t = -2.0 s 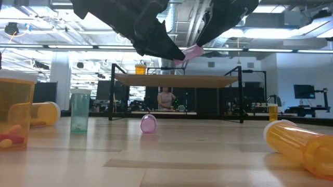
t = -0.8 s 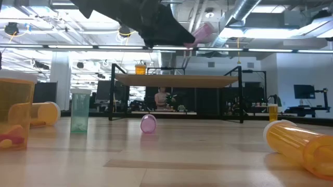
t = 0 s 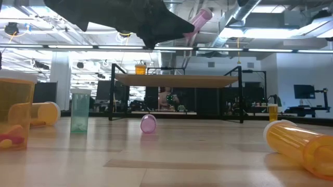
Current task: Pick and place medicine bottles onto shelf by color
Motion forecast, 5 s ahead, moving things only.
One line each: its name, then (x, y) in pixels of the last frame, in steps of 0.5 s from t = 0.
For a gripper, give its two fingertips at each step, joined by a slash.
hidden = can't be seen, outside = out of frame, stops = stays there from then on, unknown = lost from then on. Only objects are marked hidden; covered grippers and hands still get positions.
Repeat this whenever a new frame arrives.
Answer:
pink pill bottle: (198, 24) (197, 25) (198, 23) (198, 20) (198, 21) (198, 21) (196, 23) (191, 28) (182, 12) (167, 30) (159, 54)
robot's left gripper: (191, 32)/(193, 29) (191, 34)/(192, 30) (191, 34)/(192, 30) (192, 28)/(194, 24) (192, 29)/(194, 25) (192, 30)/(193, 26) (189, 33)/(191, 28) (167, 42)/(170, 37) (127, 32)/(131, 30) (118, 42)/(121, 40) (105, 15)/(102, 3)
robot's right gripper: outside (209, 9)/(205, 20) (208, 9)/(204, 21) (207, 9)/(203, 21) (206, 8)/(203, 20) (206, 11)/(204, 17) (206, 12)/(204, 18) (199, 19)/(199, 24) (186, 4)/(188, 8) (168, 25)/(171, 28) (160, 51)/(163, 52)

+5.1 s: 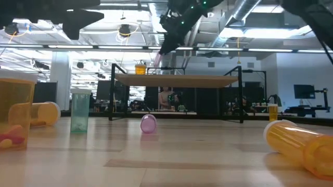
pink pill bottle: (158, 59) (162, 66) (162, 69) (160, 71) (158, 71) (162, 69) (162, 57) (161, 42) (161, 31) (167, 30) (172, 29)
robot's left gripper: (104, 15)/(100, 2) (104, 16)/(100, 4) (104, 16)/(100, 4) (104, 18)/(100, 7) (104, 21)/(100, 9) (104, 21)/(101, 10) (112, 35)/(114, 27) (129, 48)/(134, 42) (132, 39)/(134, 31) (131, 36)/(133, 27) (154, 36)/(158, 27)
robot's right gripper: (160, 54)/(163, 55) (164, 60)/(167, 61) (164, 62)/(167, 63) (161, 68)/(164, 69) (162, 67)/(165, 68) (167, 65)/(169, 66) (170, 56)/(171, 58) (169, 40)/(168, 45) (170, 21)/(168, 29) (179, 23)/(176, 31) (183, 21)/(180, 29)

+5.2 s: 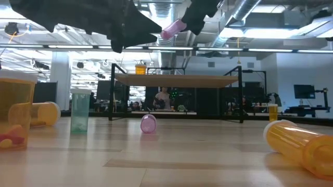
pink pill bottle: (174, 29) (171, 27) (169, 25) (169, 26) (168, 26) (168, 31) (171, 46) (172, 50) (169, 62) (167, 70) (166, 71)
robot's left gripper: (157, 38)/(161, 30) (157, 42)/(161, 34) (156, 48)/(161, 41) (148, 41)/(152, 33) (152, 43)/(156, 35) (156, 52)/(160, 45) (134, 48)/(138, 42) (133, 49)/(137, 45) (131, 35)/(134, 29) (124, 43)/(127, 37) (125, 43)/(128, 37)
robot's right gripper: (183, 21)/(180, 30) (178, 17)/(175, 26) (174, 14)/(171, 22) (178, 17)/(175, 26) (174, 14)/(172, 23) (174, 15)/(171, 23) (175, 37)/(175, 42) (175, 43)/(176, 46) (169, 61)/(171, 63) (168, 63)/(170, 64) (168, 65)/(169, 66)

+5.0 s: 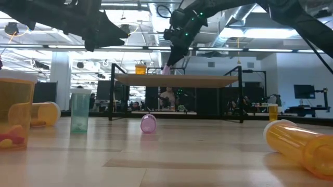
robot's left gripper: (125, 43)/(128, 37) (125, 43)/(128, 36) (125, 44)/(128, 39) (123, 48)/(126, 40) (116, 46)/(118, 37) (96, 52)/(101, 43) (34, 84)/(35, 82) (42, 72)/(50, 67) (31, 80)/(42, 75) (21, 97)/(35, 97) (21, 116)/(37, 121)
robot's right gripper: (168, 65)/(169, 66) (167, 69)/(169, 70) (171, 70)/(173, 71) (183, 60)/(184, 63) (195, 45)/(195, 50) (209, 25)/(206, 32) (215, 12)/(210, 19) (215, 16)/(210, 24) (214, 15)/(209, 22) stops

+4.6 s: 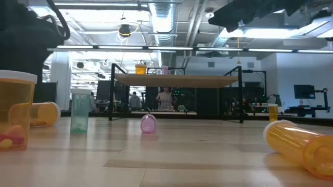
orange pill bottle with white cap: (34, 115) (39, 115) (59, 88) (88, 41) (106, 1) hidden hidden hidden hidden hidden hidden
robot's left gripper: (22, 99)/(38, 99) (23, 117)/(38, 121) (28, 115)/(35, 117) (85, 39)/(90, 31) (105, 4)/outside outside outside outside outside outside outside
robot's right gripper: (214, 14)/(209, 22) (215, 12)/(210, 21) (216, 10)/(210, 18) (214, 1)/(208, 10) outside/(184, 7) outside outside outside outside outside outside

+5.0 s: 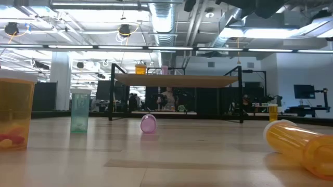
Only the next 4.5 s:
robot's left gripper: outside outside outside outside (162, 0)/outside (159, 14)/(164, 2) (160, 19)/(164, 7) (160, 22)/(165, 12) (161, 19)/(166, 8) (160, 14)/(165, 1)
robot's right gripper: outside outside (161, 3)/(161, 10) (162, 16)/(163, 21) (162, 18)/(163, 23) (162, 19)/(163, 24) stops

